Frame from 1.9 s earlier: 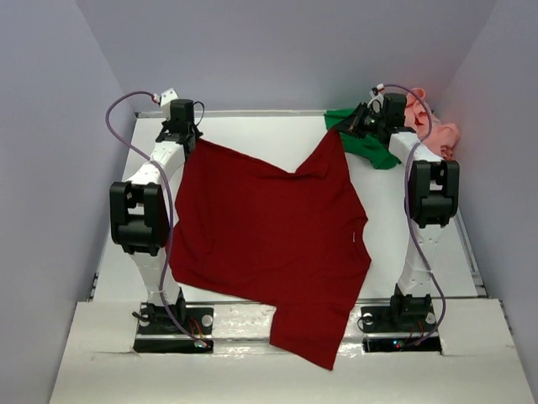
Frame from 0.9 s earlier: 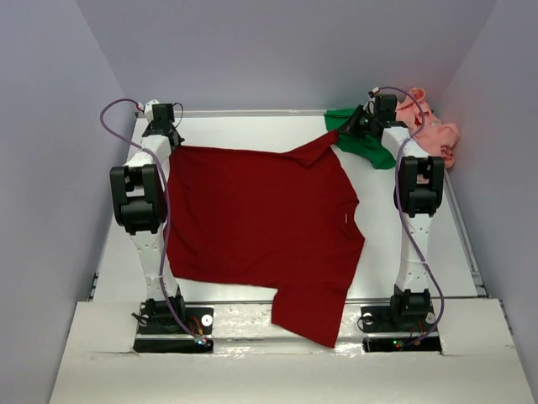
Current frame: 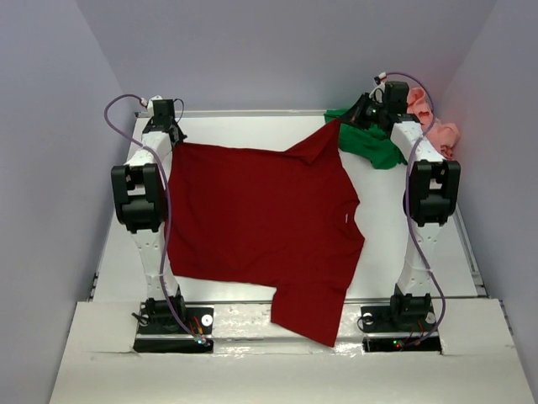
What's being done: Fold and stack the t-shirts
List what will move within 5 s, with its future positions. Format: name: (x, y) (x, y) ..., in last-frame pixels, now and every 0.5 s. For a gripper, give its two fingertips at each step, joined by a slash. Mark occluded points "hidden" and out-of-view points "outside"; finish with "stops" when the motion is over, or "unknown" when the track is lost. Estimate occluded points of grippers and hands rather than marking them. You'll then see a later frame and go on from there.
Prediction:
red t-shirt: (264, 223) (263, 222) (263, 226) (264, 230) (266, 237) (266, 241) stops
left gripper: (180, 143)/(183, 141) (177, 141)/(180, 138) (173, 151)/(177, 149) (172, 157)/(176, 156) (173, 167)/(177, 165) (171, 176)/(175, 173) (171, 190)/(175, 187) (154, 193)/(173, 186) (153, 183)/(172, 177) (151, 178)/(170, 172) (150, 178)/(168, 172)
right gripper: (339, 117)/(340, 120) (342, 125)/(344, 129) (346, 128)/(348, 131) (349, 146)/(351, 149) (350, 167)/(351, 171) (351, 183)/(353, 186) (351, 195)/(352, 198) (349, 199)/(364, 208) (348, 192)/(364, 202) (342, 183)/(357, 192) (332, 181)/(345, 188)

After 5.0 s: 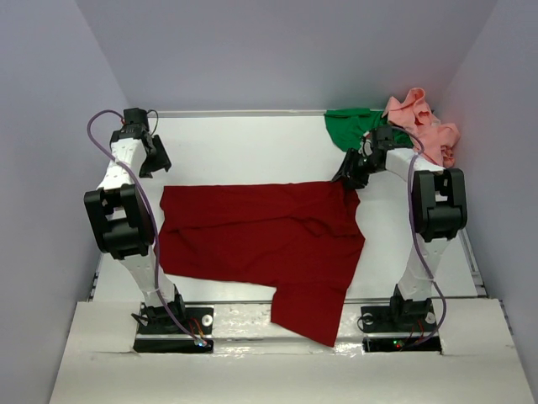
left gripper: (150, 178)/(168, 172) (148, 183)/(165, 176) (163, 200)/(177, 196) (160, 200)/(174, 197) (165, 201)/(172, 199) (165, 201)/(169, 200) (157, 180)/(161, 179) (156, 179)/(163, 177) (163, 199)/(172, 197) (169, 203)/(177, 200) (170, 203)/(175, 202)
right gripper: (332, 181)/(346, 188) (332, 181)/(339, 183) (331, 180)/(336, 183) stops

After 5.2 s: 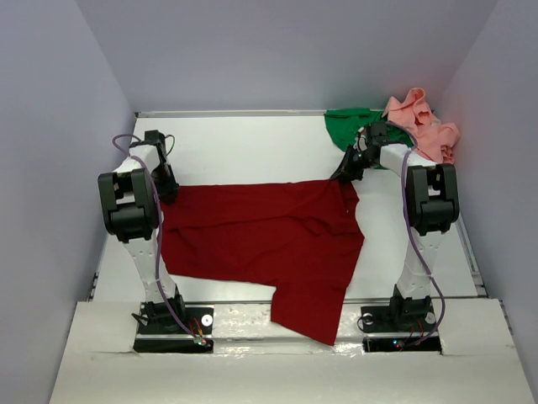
red t-shirt: (266, 242) (266, 241) (264, 238) (262, 234) (259, 228) (257, 222) (256, 215) (255, 211) (254, 208) stops
left gripper: (170, 204)/(174, 202) (169, 204)/(172, 202) (169, 198)/(172, 196) (168, 189)/(172, 187) (167, 177)/(171, 176) (171, 173)/(174, 172) (173, 165)/(176, 163) (174, 161)/(177, 159) (173, 156)/(178, 154) (169, 154)/(178, 150) (168, 165)/(180, 162)
right gripper: (330, 178)/(335, 180) (330, 178)/(334, 179) (330, 176)/(334, 178) (329, 174)/(334, 177) (330, 171)/(334, 174) (333, 166)/(336, 168) (335, 160)/(338, 162) (335, 156)/(339, 158) (334, 157)/(339, 160) (333, 158)/(343, 165) (336, 168)/(349, 177)

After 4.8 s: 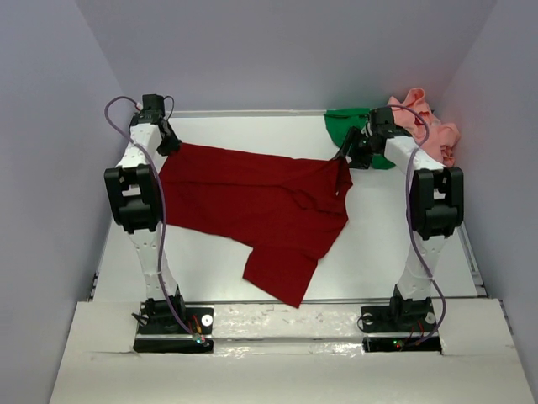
red t-shirt: (253, 206) (253, 206) (253, 207) (254, 208) (257, 211) (261, 216) stops
left gripper: (166, 156)/(177, 152) (173, 178)/(186, 175) (187, 191)/(194, 189) (197, 203)/(201, 202) (199, 210)/(203, 209) (199, 214)/(203, 214) (199, 189)/(206, 188) (181, 183)/(189, 181) (152, 192)/(160, 187) (145, 192)/(151, 186) (144, 190)/(151, 184)
right gripper: (335, 157)/(348, 167) (338, 182)/(350, 190) (338, 191)/(342, 194) (334, 192)/(337, 194) (334, 178)/(337, 181) (334, 169)/(336, 172) (340, 149)/(343, 151) (305, 189)/(307, 191) (270, 210)/(272, 212) (235, 215)/(238, 216) (220, 227)/(223, 227)

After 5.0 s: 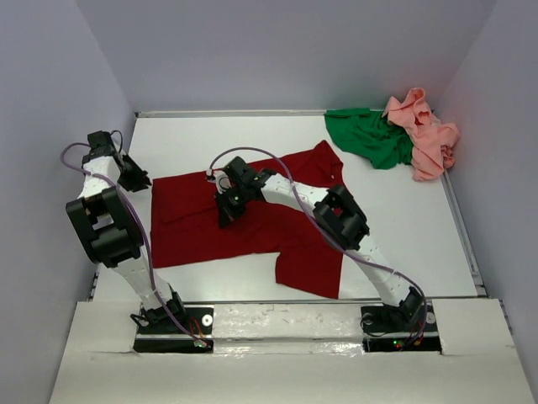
red t-shirt: (263, 218) (263, 218) (263, 218) (263, 218) (263, 218) (263, 218) (261, 217) (258, 216) (252, 215) stops
left gripper: (144, 190)/(151, 184) (152, 193)/(160, 189) (160, 197)/(169, 193) (164, 198)/(172, 195) (165, 199)/(172, 197) (166, 198)/(170, 197) (166, 191)/(170, 190) (162, 189)/(165, 187) (149, 185)/(153, 183) (155, 179)/(158, 177) (154, 176)/(158, 175)
right gripper: (220, 227)/(223, 227) (217, 224)/(219, 225) stops

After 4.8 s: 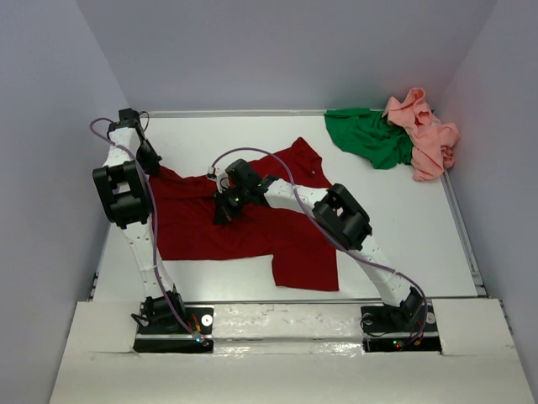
left gripper: (154, 176)/(157, 174) (155, 177)/(158, 175) (159, 178)/(162, 177) (163, 178)/(166, 176) (163, 178)/(166, 176) (163, 177)/(166, 176) (162, 177)/(166, 175) (161, 178)/(165, 176) (153, 180)/(158, 178) (146, 181)/(151, 178) (143, 178)/(148, 175)
right gripper: (214, 223)/(216, 224) (211, 227)/(220, 227) (254, 158)/(265, 158) (278, 142)/(291, 144) (296, 144)/(308, 148) (302, 146)/(315, 150) (301, 146)/(313, 150) (301, 146)/(310, 150) (302, 147)/(306, 150) (312, 146)/(314, 147) (319, 143)/(322, 145)

